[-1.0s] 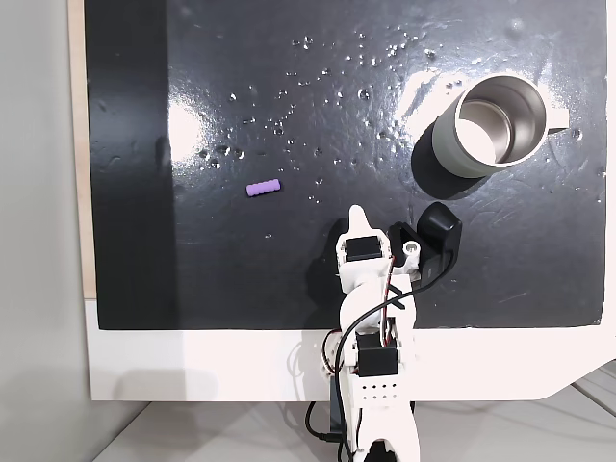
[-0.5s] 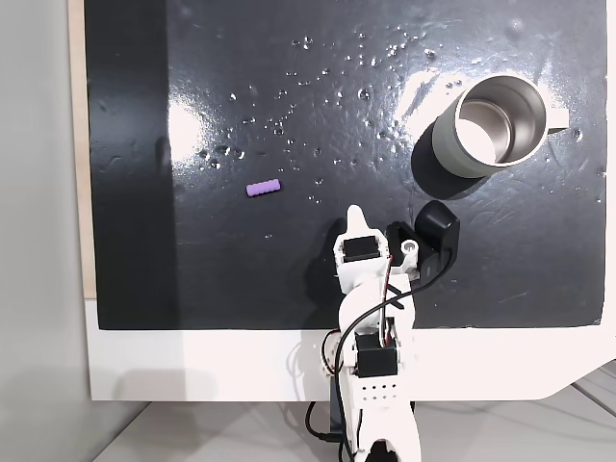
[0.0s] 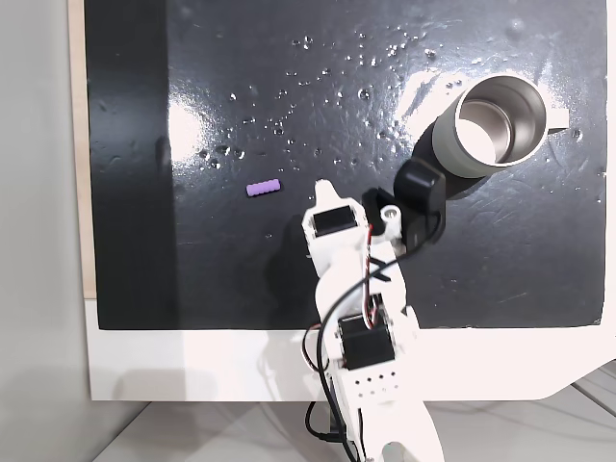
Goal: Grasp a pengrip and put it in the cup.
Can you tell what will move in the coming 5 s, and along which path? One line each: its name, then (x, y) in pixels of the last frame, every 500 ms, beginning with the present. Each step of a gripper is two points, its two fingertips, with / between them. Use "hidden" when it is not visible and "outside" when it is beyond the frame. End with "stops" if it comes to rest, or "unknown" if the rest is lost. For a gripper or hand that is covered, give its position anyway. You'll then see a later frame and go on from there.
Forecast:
purple pen grip: (263, 188) hidden hidden hidden hidden hidden hidden hidden hidden (439, 148) (452, 135)
gripper: (325, 181)/(325, 181) (271, 170)/(271, 170) (262, 182)/(262, 182) (267, 186)/(267, 186) (264, 184)/(264, 184) (271, 193)/(266, 169) (272, 194)/(270, 173) (267, 196)/(267, 195) (342, 158)/(342, 156) (464, 140)/(464, 139) (518, 117)/(519, 116)

